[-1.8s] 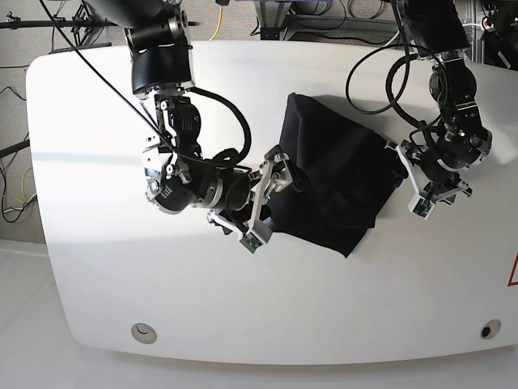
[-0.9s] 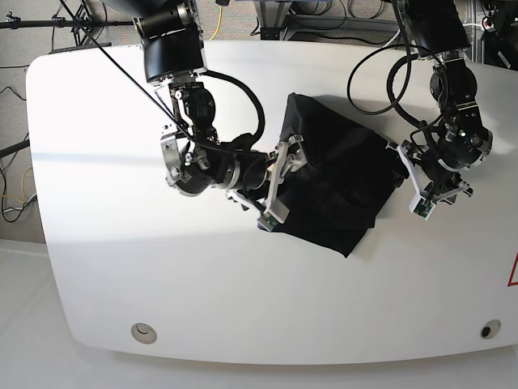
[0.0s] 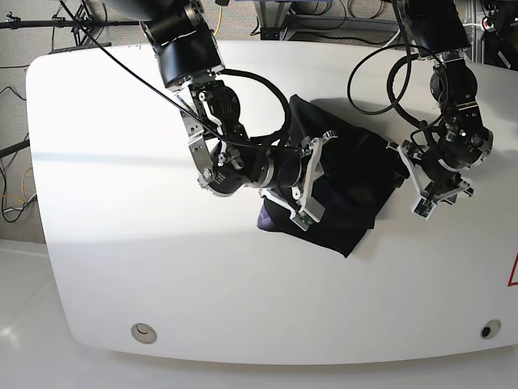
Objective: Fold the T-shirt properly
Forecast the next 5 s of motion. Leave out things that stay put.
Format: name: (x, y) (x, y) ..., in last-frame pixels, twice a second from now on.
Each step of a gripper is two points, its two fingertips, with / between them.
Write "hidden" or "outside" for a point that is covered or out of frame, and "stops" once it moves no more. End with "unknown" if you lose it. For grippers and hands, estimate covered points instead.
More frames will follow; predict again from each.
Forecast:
black T-shirt: (333, 174) (341, 170) (348, 163) stops
robot's left gripper: (418, 199)/(396, 187) (418, 199)/(396, 187) (422, 199)/(399, 187) (436, 202)/(414, 190) (469, 212)/(446, 202) (458, 194)/(436, 185) (445, 185)/(422, 173) (447, 163)/(424, 152) (447, 158)/(424, 148) (478, 159)/(454, 158) (484, 160)/(461, 164)
robot's right gripper: (340, 169)/(336, 172) (390, 144)/(388, 147) (383, 124)/(380, 129) (397, 111)/(370, 149) (398, 145)/(365, 178) (394, 194)/(357, 224) (381, 216)/(343, 240) (375, 202)/(340, 227) (375, 203)/(339, 229) (376, 194)/(342, 222) (377, 198)/(342, 227)

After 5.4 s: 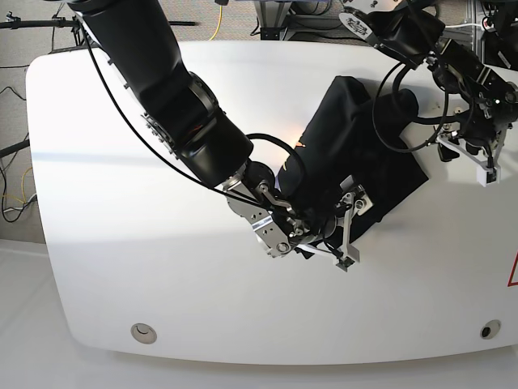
black T-shirt: (351, 161) (351, 162) (350, 162) (350, 163) (333, 173) (317, 184) (302, 192) (293, 192) (289, 192) stops
robot's left gripper: (467, 156)/(444, 160) (452, 158)/(429, 160) (434, 171)/(411, 171) (421, 182)/(398, 182) (399, 198)/(377, 195) (377, 221)/(355, 217) (355, 231)/(333, 224) (359, 262)/(336, 254) (390, 278)/(364, 270) (421, 224)/(397, 221) (409, 223)/(386, 220)
robot's right gripper: (370, 203)/(335, 231) (362, 195)/(330, 220) (346, 182)/(316, 205) (335, 188)/(303, 206) (317, 194)/(283, 207) (301, 201)/(265, 202) (268, 201)/(233, 191) (265, 207)/(230, 197) (269, 244)/(231, 234) (285, 246)/(245, 242) (293, 242)/(253, 240)

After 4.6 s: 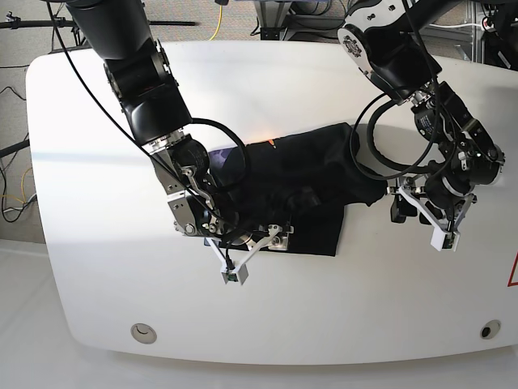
robot's left gripper: (419, 223)/(395, 221) (405, 217)/(383, 214) (396, 197)/(374, 194) (396, 188)/(375, 185) (405, 177)/(385, 177) (401, 186)/(383, 187) (386, 196)/(368, 195) (384, 196)/(366, 195) (381, 195)/(363, 193) (376, 204)/(360, 203) (377, 205)/(361, 203)

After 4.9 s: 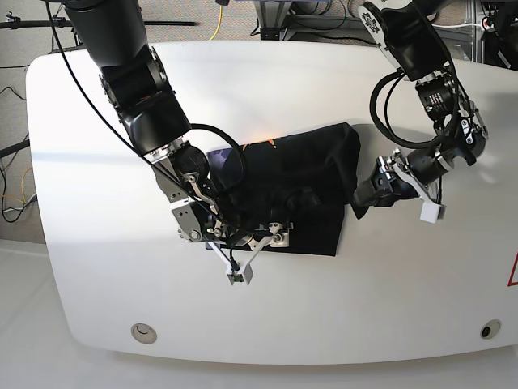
black T-shirt: (283, 192) (283, 192) (283, 192) (283, 192) (283, 192) (284, 192) (284, 192) (287, 195) (291, 199) (293, 203) (289, 204)
robot's left gripper: (376, 207)/(361, 205) (378, 203)/(362, 201) (359, 192)/(351, 191) (359, 193)/(352, 192) (358, 193)/(353, 192) (358, 193)/(354, 192) (358, 193)/(354, 193) (358, 193)/(354, 192) (363, 211)/(358, 210) (367, 229)/(362, 228) (363, 235)/(358, 234)
robot's right gripper: (286, 237)/(247, 237) (276, 239)/(237, 239) (278, 240)/(238, 240) (281, 245)/(242, 245) (288, 249)/(248, 249) (287, 240)/(249, 241) (281, 241)/(259, 242) (275, 237)/(272, 237) (277, 243)/(274, 243) (267, 247)/(264, 247) (237, 251)/(234, 250)

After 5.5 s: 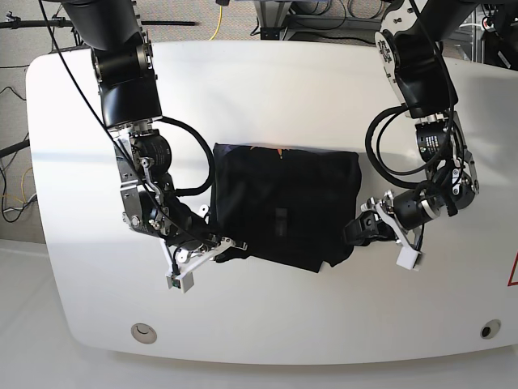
black T-shirt: (284, 206) (280, 207) (274, 209) (268, 212) (268, 212) (268, 212) (268, 212) (271, 219) (276, 228) (279, 235) (281, 240)
robot's left gripper: (353, 244)/(348, 243) (339, 252)/(334, 250) (340, 235)/(335, 234) (349, 237)/(344, 236) (356, 239)/(351, 238) (379, 242)/(374, 240) (396, 223)/(390, 219) (418, 203)/(412, 200) (439, 200)/(433, 197) (445, 191)/(439, 189) (460, 197)/(454, 195)
robot's right gripper: (224, 253)/(221, 252) (221, 253)/(218, 252) (209, 252)/(206, 251) (221, 242)/(196, 236) (223, 249)/(191, 243) (229, 234)/(221, 234) (255, 200)/(254, 200) (253, 189)/(252, 189) (259, 207)/(258, 207) (260, 228)/(259, 228) (261, 247)/(261, 247)

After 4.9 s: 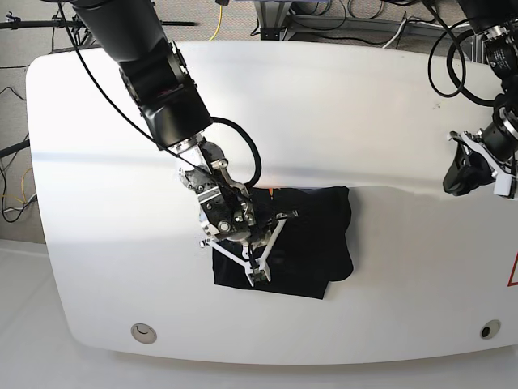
robot's left gripper: (454, 194)/(448, 192) (500, 203)/(494, 202) outside outside/(514, 91) (509, 60)/(503, 60) (491, 35)/(488, 35) (497, 24)/(496, 24) outside (409, 9)/(409, 9) (370, 11)/(369, 11) (362, 35)/(362, 34)
robot's right gripper: (261, 239)/(260, 239) (236, 247)/(236, 247) (128, 206)/(127, 205) (58, 115)/(58, 115) (10, 51)/(9, 50) (14, 3)/(14, 2) outside outside outside (186, 8)/(186, 8) (207, 15)/(202, 15)

